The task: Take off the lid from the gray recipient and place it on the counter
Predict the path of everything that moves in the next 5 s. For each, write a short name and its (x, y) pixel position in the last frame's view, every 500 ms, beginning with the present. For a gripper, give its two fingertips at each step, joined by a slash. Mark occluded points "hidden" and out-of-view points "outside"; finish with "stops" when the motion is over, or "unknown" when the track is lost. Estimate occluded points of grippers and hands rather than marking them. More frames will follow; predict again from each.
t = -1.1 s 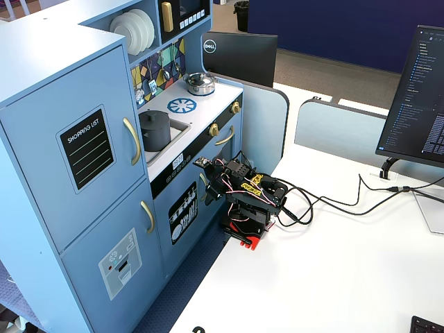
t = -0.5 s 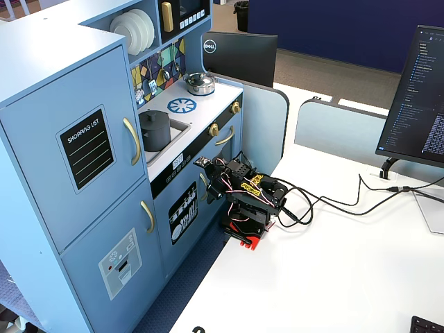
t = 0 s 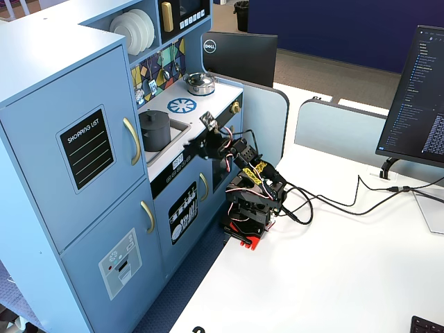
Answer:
gray pot lid: (153, 120) (153, 120) (153, 120) (153, 120) (153, 120) (152, 115) (159, 109) (192, 96) (201, 102) (193, 111) (192, 114)
black robot gripper: (182, 153)/(184, 146) (162, 126)/(173, 117) (153, 120)/(164, 112) (148, 121)/(159, 112) (143, 121)/(148, 115) (143, 114)/(147, 110) (149, 106)/(154, 103) (185, 91)/(189, 89) (195, 97)/(199, 96) (188, 108)/(193, 105) (185, 111)/(192, 108)

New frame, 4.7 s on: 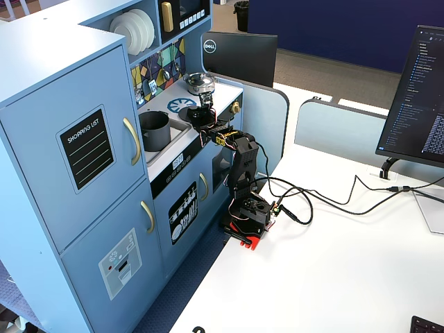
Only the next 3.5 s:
black robot gripper: (187, 110)/(191, 108) (183, 111)/(192, 108) (180, 111)/(193, 108) (180, 108)/(195, 105) (180, 112)/(191, 109) (194, 164)/(198, 162) (206, 205)/(207, 203) (206, 205)/(207, 203)

